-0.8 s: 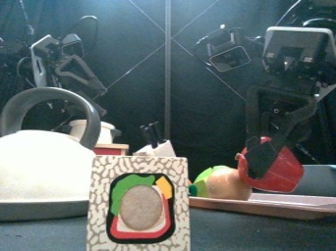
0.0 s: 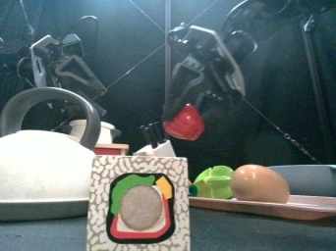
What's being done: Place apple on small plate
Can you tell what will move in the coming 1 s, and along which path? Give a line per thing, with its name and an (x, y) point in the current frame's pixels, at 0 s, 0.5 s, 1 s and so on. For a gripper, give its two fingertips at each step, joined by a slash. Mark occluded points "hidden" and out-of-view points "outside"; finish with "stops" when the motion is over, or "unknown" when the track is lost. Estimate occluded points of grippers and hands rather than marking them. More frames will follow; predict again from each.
red toy apple: (184, 123) (138, 150) hidden
tan toy egg: (260, 184) (248, 185) (253, 185)
left gripper: (107, 91)/(106, 113) (99, 96)/(94, 119) (89, 111)/(85, 128)
right gripper: (165, 121)/(184, 123) (119, 150)/(145, 155) (116, 166)/(145, 171)

